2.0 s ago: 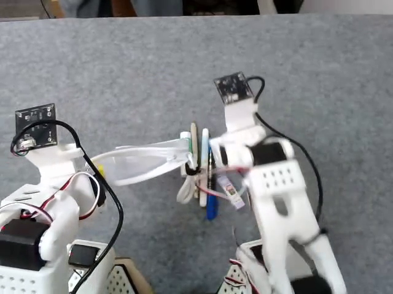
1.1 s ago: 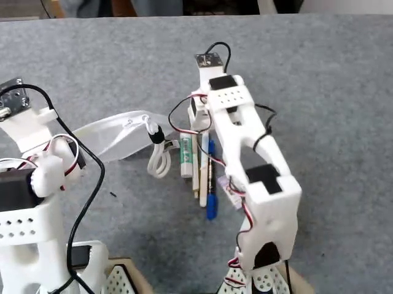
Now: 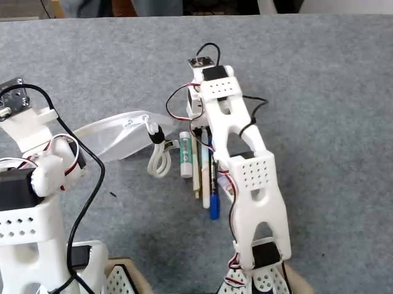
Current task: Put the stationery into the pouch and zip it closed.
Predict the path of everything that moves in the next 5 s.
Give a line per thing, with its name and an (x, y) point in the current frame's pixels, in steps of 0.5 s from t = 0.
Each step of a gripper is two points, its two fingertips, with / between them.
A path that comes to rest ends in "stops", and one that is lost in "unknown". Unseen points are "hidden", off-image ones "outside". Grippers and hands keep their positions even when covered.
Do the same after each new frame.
translucent zip pouch: (122, 136) (122, 136) (122, 136) (123, 137) (125, 138) (126, 140) (127, 143) stops
pastel blue and pink pen: (205, 169) (209, 138) (212, 108) (198, 85) (176, 75) (143, 108) (109, 140) (103, 147) (109, 149) (113, 152) (114, 154)
left gripper: (74, 146)/(78, 143) (74, 146)/(78, 143) (74, 146)/(78, 143) (76, 146)/(80, 144) (78, 146)/(83, 144) (81, 147)/(85, 145) (84, 148)/(88, 145) stops
right gripper: (199, 133)/(208, 131) (204, 105)/(213, 103) (210, 77)/(219, 75) (188, 57)/(198, 51) (158, 51)/(169, 41) (122, 94)/(131, 81) (86, 137)/(93, 121) (81, 146)/(87, 127) (81, 144)/(89, 119) (110, 118)/(122, 91) (179, 87)/(197, 71)

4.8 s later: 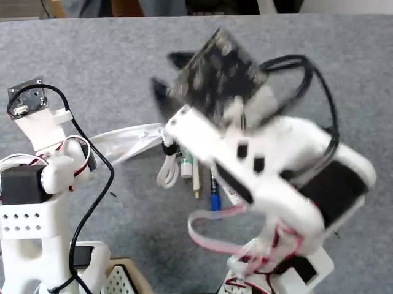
blue marker: (214, 180) (214, 180) (214, 180) (214, 180) (213, 180) (213, 179) (216, 178) (219, 167) (212, 139) (189, 110) (167, 80)
right gripper: (153, 78)/(169, 56) (219, 101)/(239, 92) (214, 116)/(233, 108) (209, 131)/(227, 124) (207, 142)/(223, 137) (208, 145)/(222, 142) (208, 144)/(219, 142) (208, 132)/(217, 130) (200, 104)/(209, 100) (177, 73)/(188, 68) (155, 43)/(166, 35)

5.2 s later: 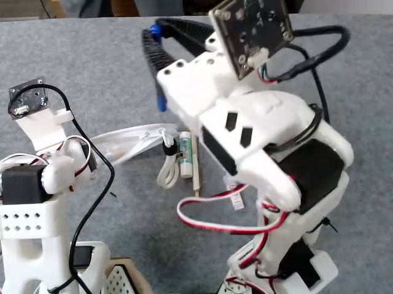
blue marker: (158, 69) (111, 89) (102, 101) hidden hidden (114, 158) stops
right gripper: (146, 31)/(158, 22) (89, 68)/(100, 55) (81, 82)/(91, 67) (77, 102)/(88, 81) (72, 123)/(85, 94) (122, 110)/(141, 87) (183, 106)/(206, 93) (188, 125)/(209, 115) (199, 129)/(218, 122) (189, 127)/(205, 122) (180, 126)/(197, 122)

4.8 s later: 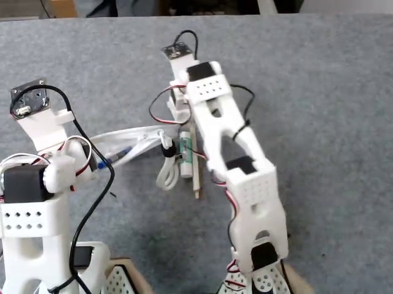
beige pen: (195, 160) (195, 160) (196, 160) (197, 160) (202, 142) (204, 125) (206, 100) (188, 81) (159, 64) (124, 83) (112, 98)
right gripper: (181, 126)/(198, 121) (179, 127)/(195, 123) (184, 127)/(197, 124) (189, 127)/(199, 125) (193, 106)/(201, 104) (197, 90)/(206, 88) (200, 62)/(209, 60) (181, 42)/(192, 37) (153, 27)/(164, 20) (113, 49)/(124, 39) (100, 69)/(110, 57)

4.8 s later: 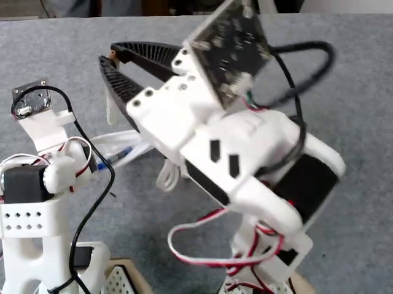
beige pen: (112, 89) (112, 112) (111, 135) (113, 144) (116, 154) (117, 158) (117, 158) (117, 158) (117, 158) (115, 158) (113, 159)
right gripper: (101, 57)/(112, 46) (98, 86)/(107, 74) (93, 114)/(101, 100) (109, 105)/(121, 89) (125, 97)/(141, 78) (192, 71)/(211, 57) (226, 83)/(246, 75) (193, 121)/(212, 114) (179, 134)/(195, 128) (177, 136)/(193, 130) (175, 138)/(191, 132)

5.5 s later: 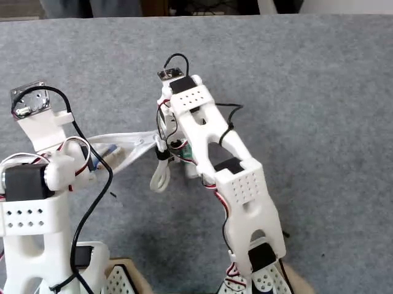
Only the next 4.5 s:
translucent zip pouch: (122, 151) (122, 149) (148, 148) (151, 152) stops
blue marker: (104, 156) (104, 156) (125, 158) (128, 160) stops
beige pen: (111, 159) (111, 157) (130, 159) (135, 161) stops
green and white glue stick: (189, 155) (189, 155) (197, 128) (215, 103) (187, 109) (159, 114) (143, 119) (144, 121) (143, 117) (143, 116)
left gripper: (84, 149)/(88, 147) (84, 149)/(88, 147) (109, 151)/(113, 150) (112, 153)/(117, 152) stops
right gripper: (176, 147)/(192, 142) (178, 145)/(192, 141) (186, 116)/(201, 111) (201, 92)/(217, 86) (172, 102)/(190, 92) (144, 113)/(163, 98) (128, 120)/(148, 103) (130, 122)/(150, 106) (128, 118)/(147, 101) (129, 116)/(148, 100)

